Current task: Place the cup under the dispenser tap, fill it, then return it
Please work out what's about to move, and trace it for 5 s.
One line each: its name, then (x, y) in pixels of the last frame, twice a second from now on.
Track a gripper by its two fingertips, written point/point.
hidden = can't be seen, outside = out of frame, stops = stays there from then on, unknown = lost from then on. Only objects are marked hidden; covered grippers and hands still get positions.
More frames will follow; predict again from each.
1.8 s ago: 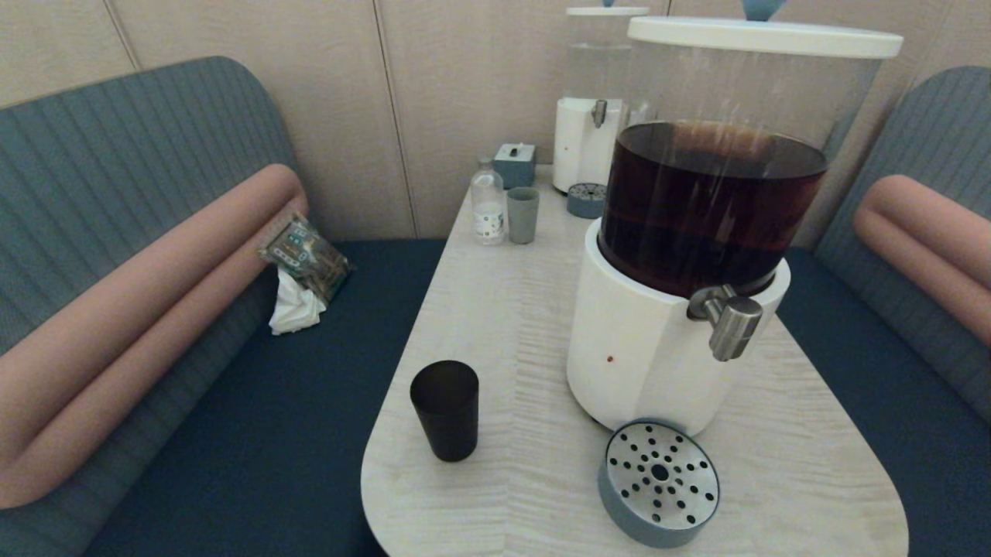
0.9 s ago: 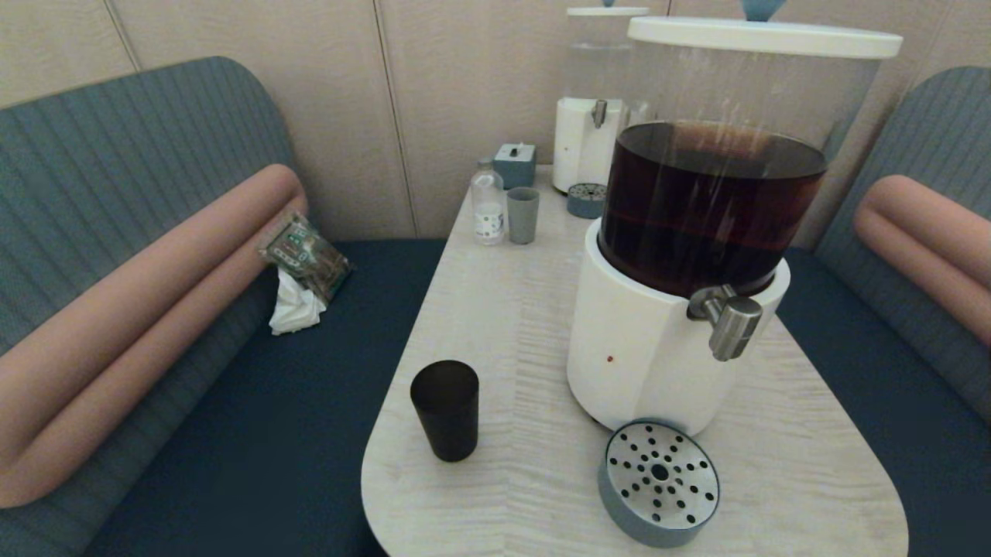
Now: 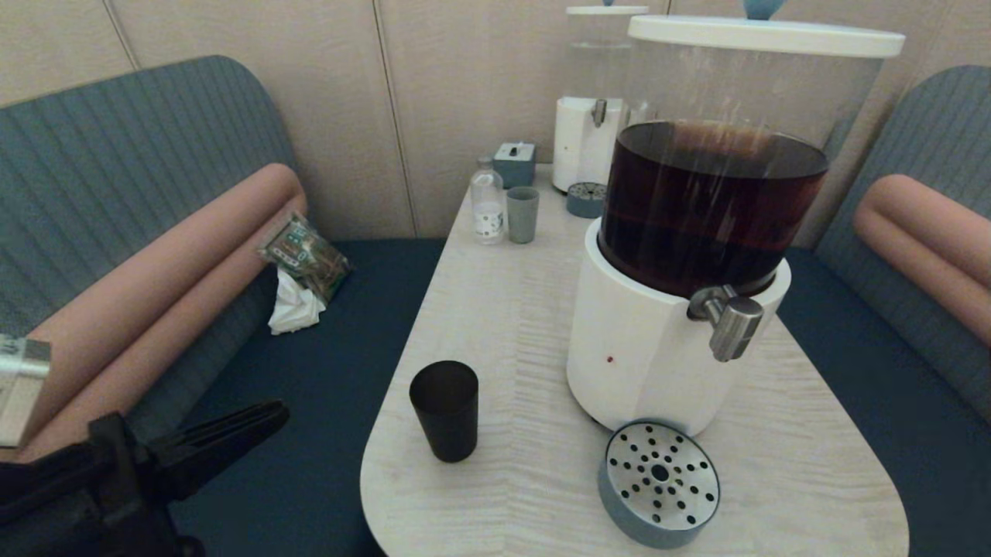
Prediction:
robot's left gripper: (276, 407)/(277, 408) (309, 425)/(310, 427) (338, 416)/(339, 417) (351, 428)/(352, 428) (353, 430)/(354, 431) (349, 428)/(357, 435) (357, 425)/(386, 457) (375, 408)/(410, 449) (403, 396)/(440, 437) (417, 392)/(454, 431) (428, 383)/(467, 420)

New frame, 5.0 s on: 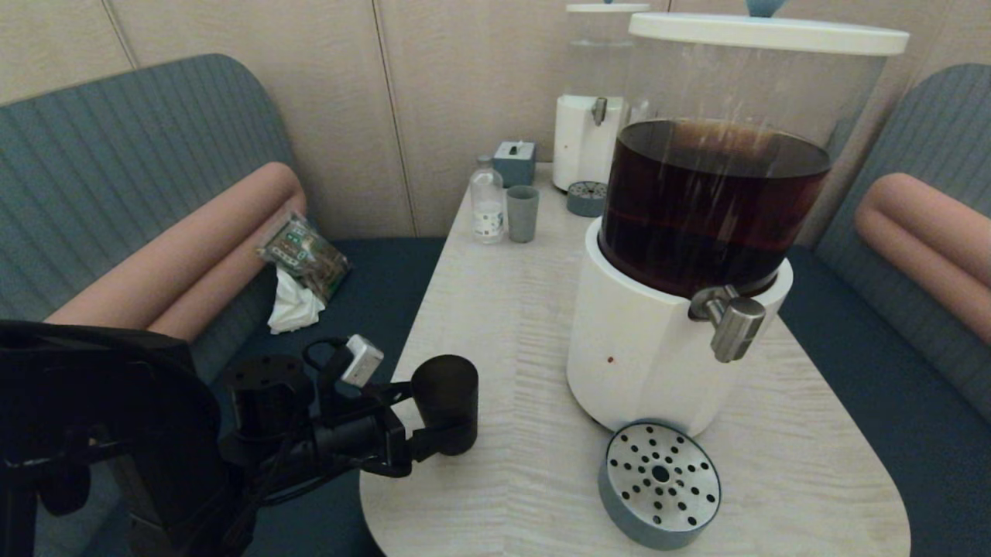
black cup: (446, 404) (444, 398) (444, 398) (444, 397) (443, 394) (444, 388) (468, 384) (530, 384) (604, 387) (636, 410) (660, 422)
robot's left gripper: (428, 383)/(467, 420) (430, 379)/(470, 414) (431, 379)/(472, 414) (432, 383)/(473, 418) (438, 388)/(466, 413) (441, 389)/(464, 412) (463, 375)/(487, 403) (528, 383)/(556, 422) (594, 378)/(632, 418) (619, 402)/(658, 442) (640, 413)/(679, 453)

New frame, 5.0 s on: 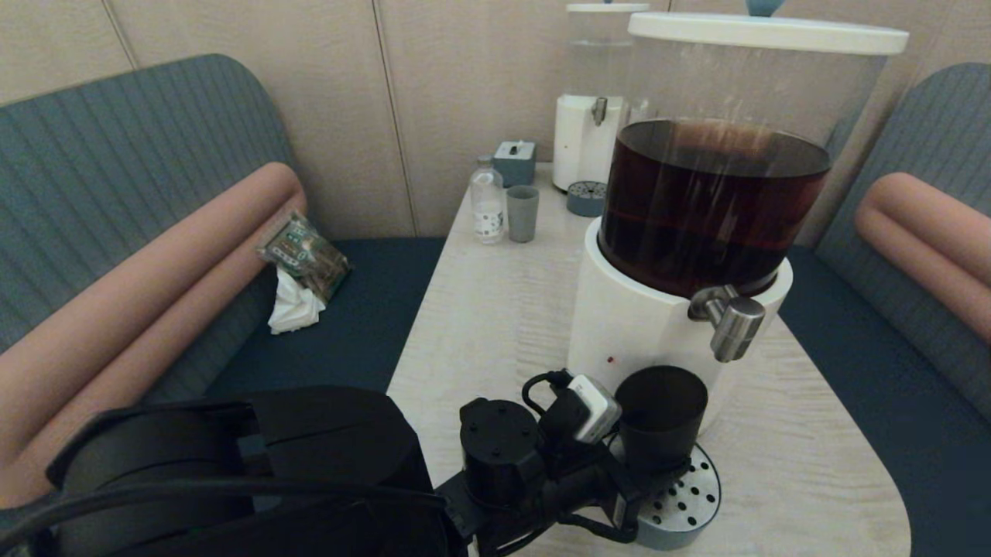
black cup: (660, 422) (667, 428) (674, 430) stops
robot's left gripper: (640, 413)/(679, 453) (648, 420)/(687, 462) (648, 420)/(688, 463) (638, 417)/(696, 480) (632, 405)/(702, 474) (621, 418)/(695, 494) (618, 430)/(669, 483) (634, 478)/(635, 480) (642, 469)/(644, 471) (639, 475)/(640, 477) (632, 466)/(633, 468)

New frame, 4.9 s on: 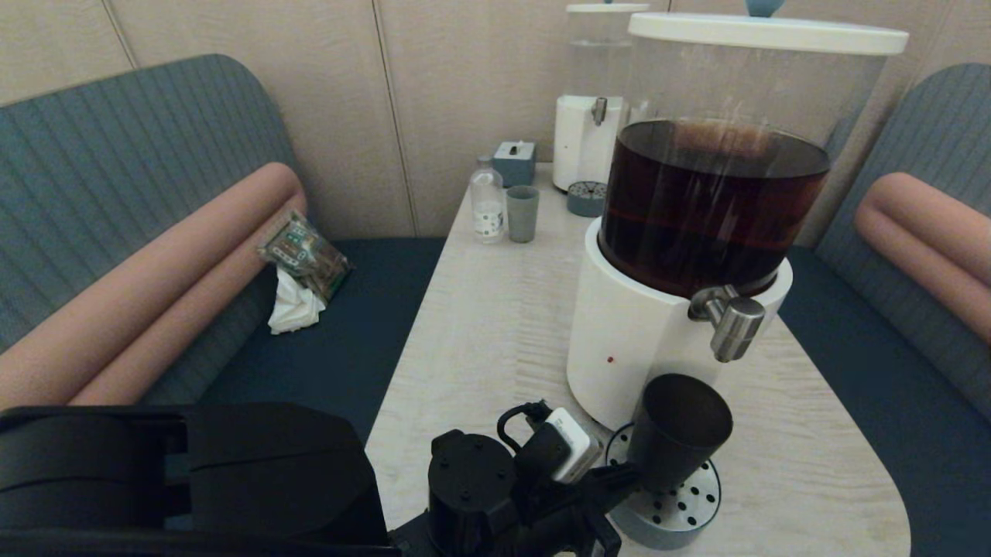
robot's left gripper: (632, 468)/(634, 470) (628, 457)/(629, 458) (632, 452)/(633, 453) (632, 454)/(633, 456) (626, 458)/(627, 459) (554, 436)/(555, 438) (366, 332)/(368, 333) (120, 299)/(122, 299) outside outside outside

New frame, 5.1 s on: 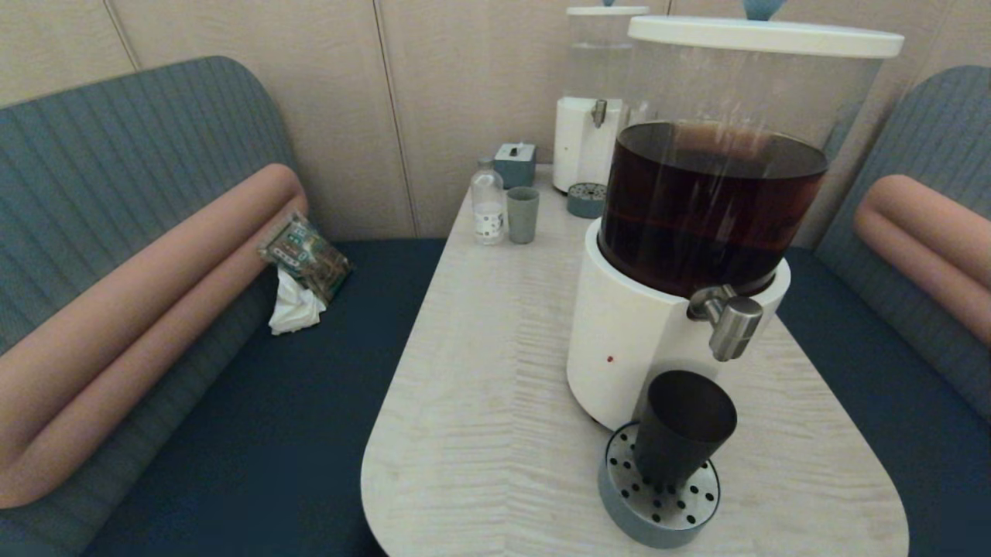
robot's right gripper: outside outside outside outside outside (910, 270)/(911, 270) (821, 272)/(823, 272) (775, 278)/(776, 278) (758, 297)/(759, 297) (745, 307)/(746, 307) (735, 294)/(736, 294)

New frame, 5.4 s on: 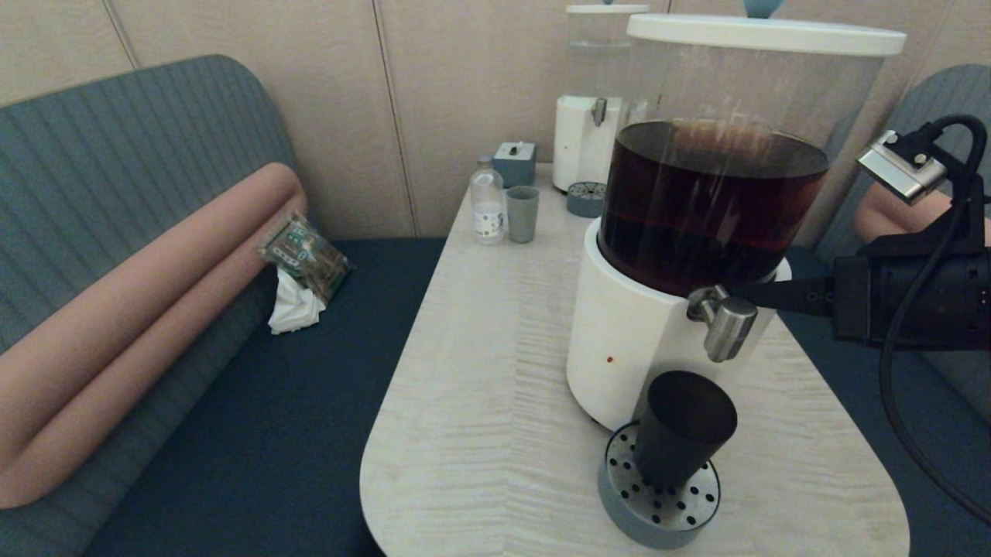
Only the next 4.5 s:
robot's right gripper: (722, 295)/(723, 295) (705, 300)/(706, 300) (696, 309)/(697, 308) (696, 311)/(697, 311) (698, 284)/(699, 284) (727, 273)/(728, 272) (797, 275)/(798, 275) (931, 303)/(932, 303) outside outside

